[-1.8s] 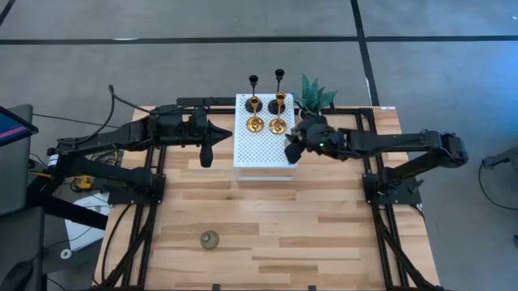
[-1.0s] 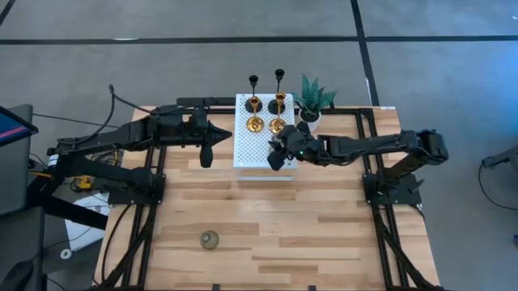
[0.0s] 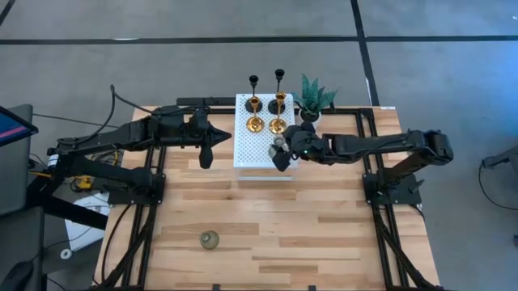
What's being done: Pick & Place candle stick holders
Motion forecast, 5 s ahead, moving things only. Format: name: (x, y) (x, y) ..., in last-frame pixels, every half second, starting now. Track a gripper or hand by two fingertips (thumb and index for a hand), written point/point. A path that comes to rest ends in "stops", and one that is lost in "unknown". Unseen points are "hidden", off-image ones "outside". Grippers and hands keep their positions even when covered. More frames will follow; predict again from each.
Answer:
robot's left gripper: (227, 135)/(227, 135) (227, 135)/(227, 136) (227, 138)/(227, 138) (227, 139)/(227, 139) (229, 141)/(229, 141) (207, 171)/(207, 171) (203, 181)/(203, 181) (192, 211)/(192, 211) (192, 221)/(192, 221) (192, 227)/(192, 227) (195, 223)/(195, 223)
robot's right gripper: (271, 145)/(281, 134) (278, 146)/(286, 134) (293, 154)/(297, 142) (310, 155)/(311, 154) (312, 147)/(312, 146) (313, 145)/(313, 145) (314, 144)/(314, 144) (311, 142)/(311, 142) (305, 147)/(305, 147) (310, 146)/(310, 146) (312, 144)/(312, 144)

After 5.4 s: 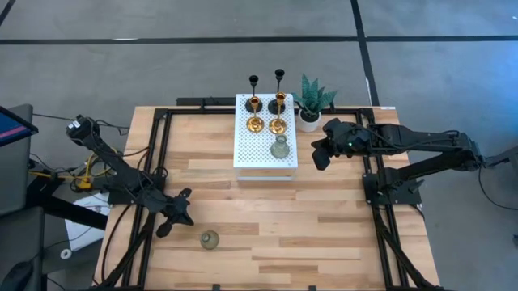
green glass candle holder: (210, 240) (210, 240) (210, 240) (210, 240) (210, 239) (210, 239) (210, 236) (210, 229) (210, 223) (221, 207) (237, 176)
robot's left gripper: (194, 225)/(194, 225) (200, 222)/(197, 228) (206, 222)/(198, 235) (209, 231)/(200, 243) (215, 236)/(207, 249) (219, 237)/(211, 250) (218, 239)/(215, 246) (219, 232)/(216, 238) (218, 225)/(216, 232) (226, 206)/(225, 214) (238, 154)/(240, 162)

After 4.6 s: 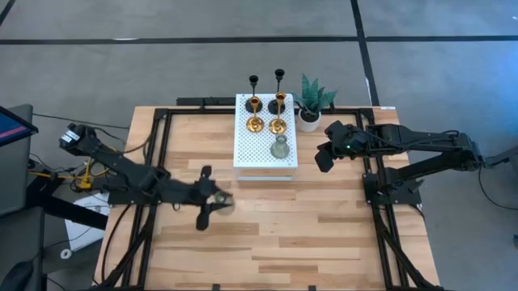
green glass candle holder: (224, 203) (240, 169) (252, 147) stops
hand on the right: outside outside outside outside outside outside outside outside outside (483, 265)/(486, 276) (461, 217)/(462, 228)
robot's left gripper: (229, 199)/(228, 207) (242, 148)/(244, 156) (257, 133)/(260, 140) (261, 134)/(264, 140) (262, 136)/(265, 142) (262, 136)/(266, 143) (260, 135)/(266, 145) (249, 137)/(255, 149) (236, 152)/(237, 156) (220, 160)/(220, 160) (214, 157)/(214, 157)
robot's right gripper: (318, 147)/(318, 147) (319, 148)/(319, 148) (319, 148)/(319, 148) (319, 148)/(319, 148) (319, 148)/(319, 148) (320, 148)/(320, 148) (321, 149)/(321, 149) (321, 149)/(321, 149) (321, 149)/(321, 149) (319, 148)/(319, 148) (334, 141)/(334, 141)

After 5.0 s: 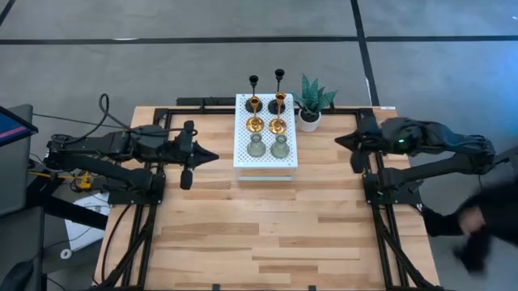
hand on the right: (461, 217)/(462, 228) (398, 103)/(398, 111) (362, 83)/(367, 92) outside outside outside outside outside outside outside outside
robot's left gripper: (214, 157)/(214, 157) (207, 153)/(207, 153) (187, 148)/(187, 148) (165, 144)/(165, 144) (149, 141)/(149, 141) (136, 139)/(136, 140) (137, 140)/(137, 140) (137, 140)/(137, 140) (137, 140)/(137, 140) (136, 139)/(136, 140) (132, 146)/(132, 146)
robot's right gripper: (334, 141)/(334, 141) (353, 139)/(353, 139) (365, 137)/(365, 137) (374, 135)/(374, 135) (374, 134)/(374, 134) (377, 132)/(377, 132) (361, 143)/(361, 143) (340, 159)/(340, 159) (326, 177)/(326, 177) stops

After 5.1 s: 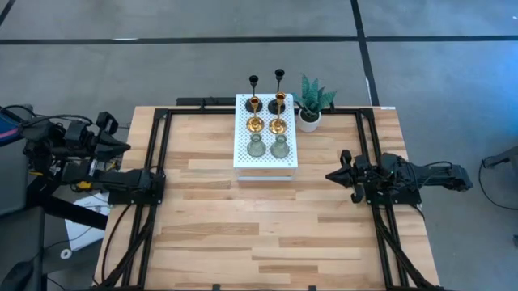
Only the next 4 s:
robot's left gripper: (130, 146)/(130, 146) (166, 156)/(166, 156) (198, 176)/(198, 176) (207, 181)/(207, 182) (209, 183)/(209, 183) stops

